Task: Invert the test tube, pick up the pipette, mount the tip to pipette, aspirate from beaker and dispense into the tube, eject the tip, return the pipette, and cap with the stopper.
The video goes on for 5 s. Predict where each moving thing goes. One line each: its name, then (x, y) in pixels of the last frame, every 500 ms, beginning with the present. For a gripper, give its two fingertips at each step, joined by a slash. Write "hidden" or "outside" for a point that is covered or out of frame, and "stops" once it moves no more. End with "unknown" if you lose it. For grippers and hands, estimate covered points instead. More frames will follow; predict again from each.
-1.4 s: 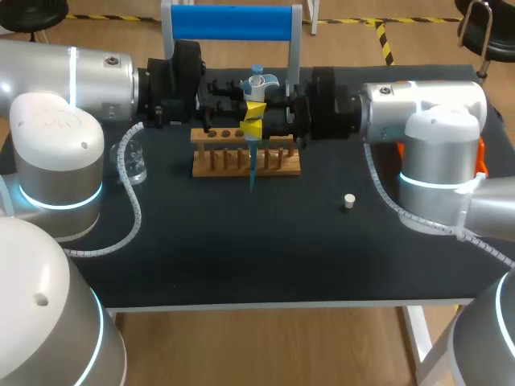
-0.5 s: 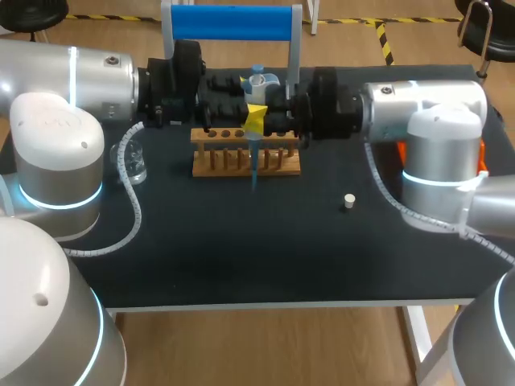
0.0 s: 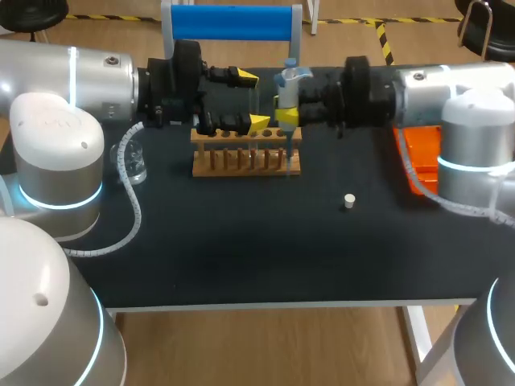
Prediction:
white and blue pipette: (289, 103) (321, 93) (353, 83) (385, 73) (442, 56) (468, 51) (469, 55) stops
clear pipette tip: (288, 169) (311, 163) (334, 157) (357, 151) (414, 129) (441, 121) stops
robot's left gripper: (259, 82)/(269, 117) (259, 82)/(269, 117) (259, 82)/(269, 117) (258, 82)/(269, 117) (259, 82)/(269, 117) (259, 82)/(269, 117) (259, 82)/(269, 117) (259, 82)/(269, 117) (259, 82)/(269, 117) (258, 82)/(269, 117) (297, 62)/(316, 93)
robot's right gripper: (271, 113)/(270, 104) (326, 102)/(324, 93) (328, 102)/(326, 93) (367, 83)/(363, 75) (428, 63)/(422, 55) (459, 57)/(454, 49) (462, 59)/(456, 52) (462, 62)/(456, 55) stops

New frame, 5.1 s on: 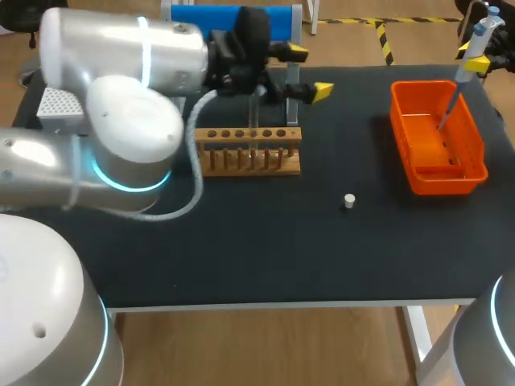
robot's left gripper: (310, 56)/(330, 85) (386, 30)/(406, 58) (421, 41)/(429, 51) (425, 46)/(425, 46) (440, 38)/(440, 38) (465, 24)/(465, 24) (484, 19)/(484, 19) (484, 16)/(484, 16) (488, 12)/(488, 12) (488, 14)/(488, 14) (488, 18)/(488, 18)

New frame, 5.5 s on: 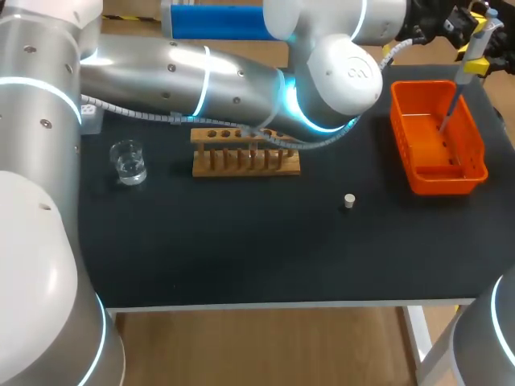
clear pipette tip: (444, 125) (445, 126) (434, 130) (423, 133) stops
robot's left gripper: (486, 21)/(486, 21) (484, 23)/(484, 23) (481, 28)/(481, 28) (482, 24)/(482, 24) outside outside outside/(461, 20) (414, 13)/(421, 45) (382, 42)/(393, 74) (377, 44)/(390, 76) (346, 47)/(362, 80)

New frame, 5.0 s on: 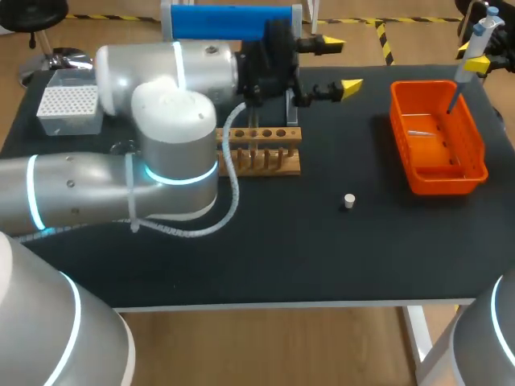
white and blue pipette: (470, 58) (470, 58) (470, 58) (470, 58) (469, 57) (464, 59) (431, 69) (366, 77) (320, 90) (295, 98) (277, 99)
robot's left gripper: (346, 47)/(362, 80) (308, 62)/(319, 97) (272, 71)/(281, 105) stops
robot's right gripper: (462, 63)/(456, 56) (462, 63)/(456, 56) (462, 63)/(456, 56) (462, 63)/(456, 56) (462, 63)/(456, 56) (459, 63)/(452, 56) (423, 79)/(415, 71) (350, 89)/(344, 81) (305, 101)/(301, 92) (279, 111)/(275, 102) (261, 110)/(257, 101)

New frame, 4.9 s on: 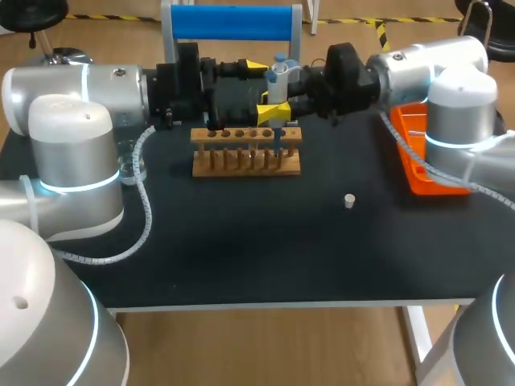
white and blue pipette: (278, 99) (273, 101) (268, 102) stops
robot's left gripper: (269, 72)/(278, 105) (269, 72)/(278, 105) (269, 72)/(278, 105) (271, 78)/(276, 99) (272, 83)/(274, 93) stops
robot's right gripper: (264, 111)/(260, 102) (253, 111)/(249, 102) (249, 112)/(247, 102) (249, 112)/(247, 102) (248, 113)/(246, 103) (257, 124)/(247, 97) (302, 107)/(292, 75) (301, 73)/(297, 45) (281, 56)/(285, 31) (274, 49)/(280, 25) (268, 46)/(276, 22)

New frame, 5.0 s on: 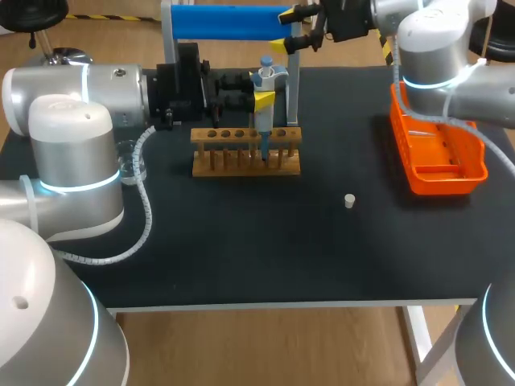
white and blue pipette: (266, 104) (266, 104) (265, 104) (260, 102) (236, 96) (218, 87) (204, 73) (177, 59) (175, 46) (175, 38) (175, 35)
robot's left gripper: (272, 83)/(275, 93) (272, 83)/(275, 93) (272, 83)/(275, 93) (268, 83)/(271, 92) (241, 75)/(245, 84) (225, 67)/(228, 75) (211, 53)/(215, 60) (180, 39)/(184, 45) (180, 24)/(185, 29) (180, 16)/(186, 21) (178, 14)/(185, 18)

